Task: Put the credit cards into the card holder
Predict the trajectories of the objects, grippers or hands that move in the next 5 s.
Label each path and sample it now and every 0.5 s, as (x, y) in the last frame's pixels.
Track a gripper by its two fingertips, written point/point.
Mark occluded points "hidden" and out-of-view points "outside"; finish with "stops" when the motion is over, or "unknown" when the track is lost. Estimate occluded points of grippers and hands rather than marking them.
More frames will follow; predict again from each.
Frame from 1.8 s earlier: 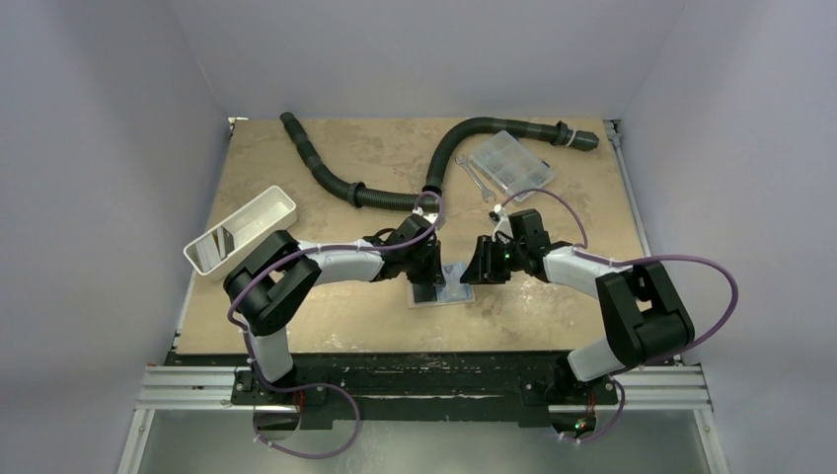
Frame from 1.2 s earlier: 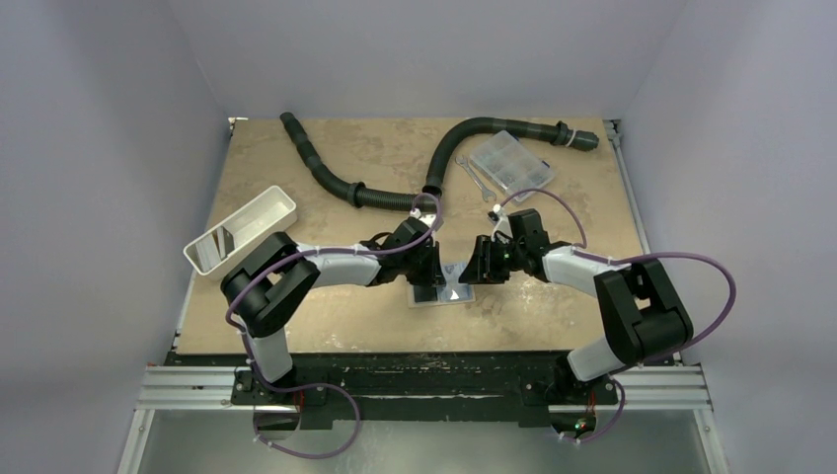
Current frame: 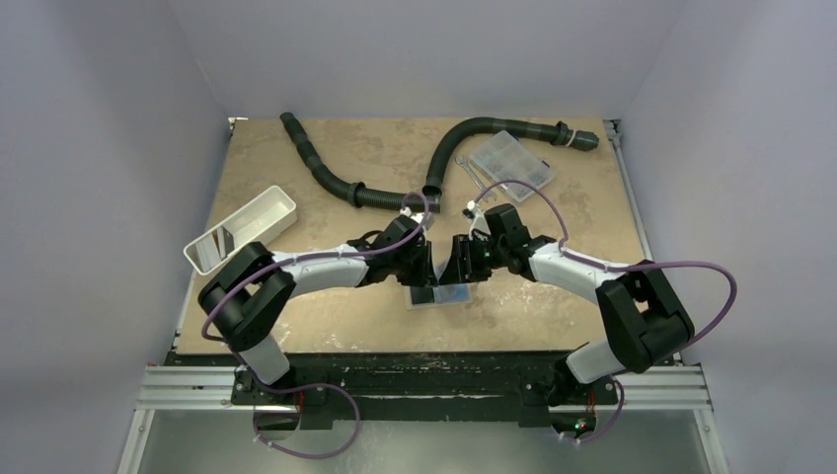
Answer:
black credit card: (225, 241) (225, 241) hidden hidden hidden hidden hidden hidden hidden hidden (351, 177)
robot's left gripper: (433, 282)/(436, 283) (385, 261)/(390, 260) (341, 255)/(353, 252) (218, 250)/(254, 231) (203, 248)/(238, 237) (206, 253)/(229, 248) (210, 248)/(222, 245) (216, 246)/(219, 246) (219, 242)/(222, 242) (221, 218)/(223, 218) (335, 188)/(336, 188)
robot's right gripper: (440, 281)/(451, 281) (426, 287)/(439, 287) (417, 280)/(432, 277) (422, 290)/(436, 286) (422, 295)/(435, 290) (422, 294)/(434, 289) (422, 294)/(434, 289) (422, 294)/(434, 289) (422, 294)/(434, 289) (425, 295)/(437, 290) (416, 270)/(429, 267)

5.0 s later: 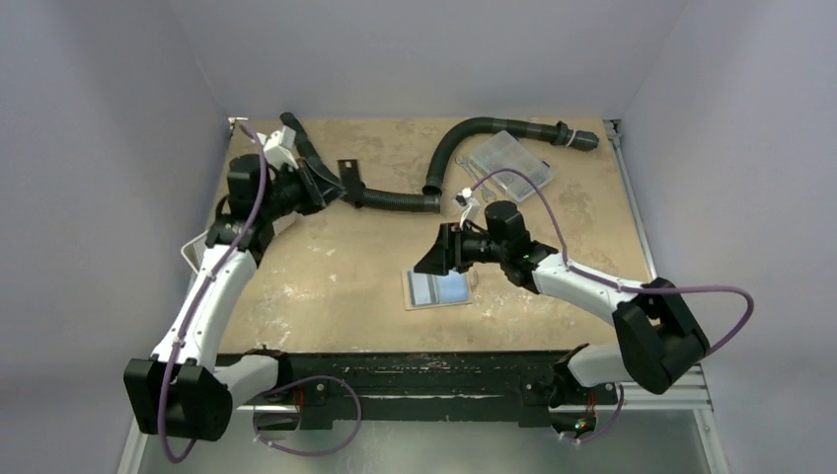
black credit card: (351, 177) (419, 205) (432, 239) (445, 272) (452, 293) (450, 293) (449, 296) (443, 285) (439, 280) stops
robot's left gripper: (342, 189)/(344, 189) (408, 218)/(408, 218) (419, 236)/(424, 233) (425, 282)/(429, 281) (422, 291)/(425, 291) stops
robot's right gripper: (416, 267)/(428, 264) (432, 222)/(436, 223) (445, 230)/(445, 230) (458, 288)/(458, 288) (458, 291)/(458, 291) (456, 294)/(456, 294) (456, 297)/(456, 297) (449, 287)/(449, 287) (445, 279)/(445, 279) stops

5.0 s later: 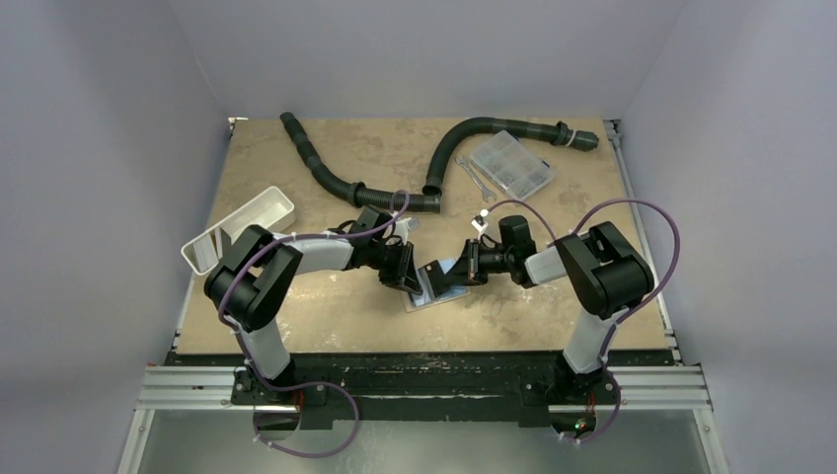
beige card holder with blue sleeves: (435, 284) (434, 284) (433, 285) (433, 286) (434, 287) (434, 288) (432, 289) (433, 288) (438, 287) (431, 286) (418, 287)
black credit card: (437, 278) (435, 278) (434, 278) (427, 281) (421, 286) (420, 288) (416, 289) (417, 289) (423, 288) (429, 285) (430, 286)
robot's left gripper: (420, 291)/(421, 291) (414, 291)/(417, 291) (404, 291)/(407, 291) (404, 292)/(406, 292) (403, 293)/(406, 293) (400, 294)/(403, 294) (383, 280)/(398, 281) (395, 292)/(409, 290) (406, 291)/(419, 286) (438, 262)/(448, 258) (411, 260)/(428, 257)
robot's right gripper: (440, 281)/(441, 281) (437, 278)/(443, 280) (433, 280)/(442, 280) (422, 286)/(439, 281) (413, 295)/(431, 287) (410, 296)/(428, 288) (437, 283)/(460, 276) (461, 275)/(480, 272) (462, 279)/(470, 279) (450, 285)/(457, 285) (457, 287)/(465, 287)

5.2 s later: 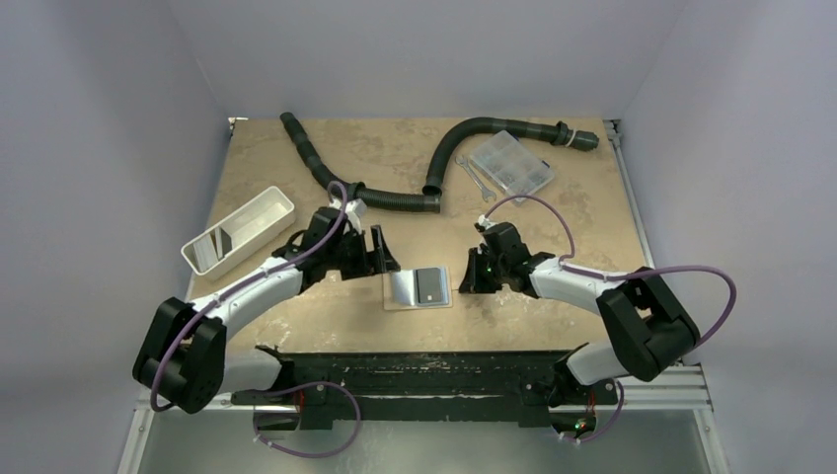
beige card holder with blue sleeves: (417, 288) (417, 288) (426, 287) (434, 287) stops
robot's left gripper: (374, 272)/(399, 267) (393, 293)/(413, 284) (434, 277)/(451, 271) (437, 283)/(450, 278) (434, 283)/(447, 279) (434, 283)/(446, 280) (434, 283)/(446, 280) (432, 279)/(439, 277) (431, 281)/(432, 280) stops
robot's right gripper: (460, 289)/(462, 289) (459, 289)/(460, 289) (457, 289)/(460, 289) (458, 282)/(466, 282) (460, 277)/(463, 277) (456, 274)/(464, 274) (458, 275)/(462, 275) (459, 275)/(459, 275) (449, 279)/(449, 279) (441, 283)/(441, 283) (442, 281)/(442, 281)

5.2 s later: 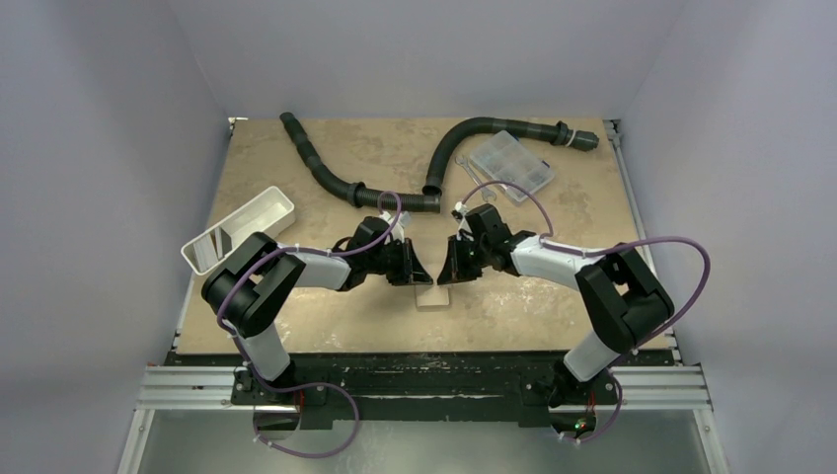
robot's right gripper: (439, 282)/(439, 282) (438, 282)/(438, 282) (436, 282)/(436, 282) (435, 282)/(435, 282) (434, 283)/(434, 283) (433, 285)/(433, 285) (431, 287)/(432, 287) (420, 288)/(429, 287) stops

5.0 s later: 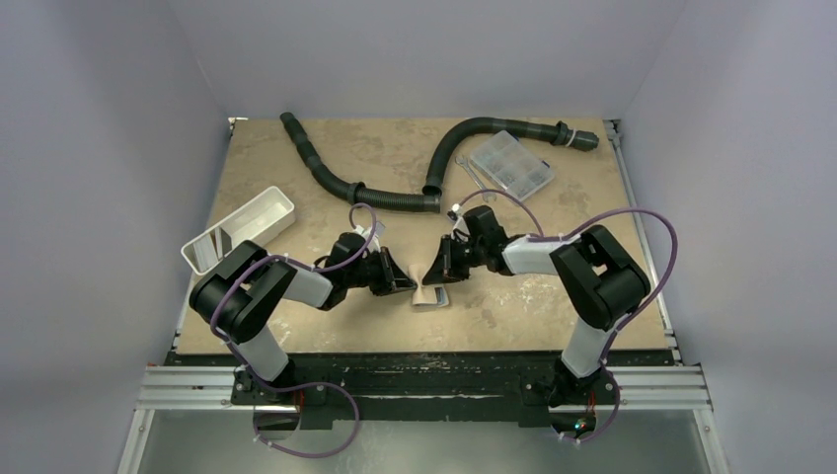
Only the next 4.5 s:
beige card holder with blue sleeves: (429, 287) (429, 287) (429, 286) (430, 287) (434, 284) (438, 285) (438, 285) (463, 274) (525, 257) (591, 254)
robot's left gripper: (416, 286)/(417, 286) (414, 286)/(415, 286) (387, 276)/(400, 275) (369, 265)/(383, 264) (371, 264)/(385, 263) (330, 230)/(353, 228) (309, 233)/(334, 229) (313, 234)/(337, 231) (328, 233)/(352, 232) (340, 228)/(365, 230)
robot's right gripper: (424, 285)/(424, 285) (424, 283)/(424, 283) (417, 261)/(434, 256) (422, 287)/(422, 287) (433, 282)/(438, 283) (408, 288)/(438, 273) (417, 295)/(443, 278) (435, 279)/(456, 269) (534, 248)/(556, 254) (573, 240)/(602, 253)

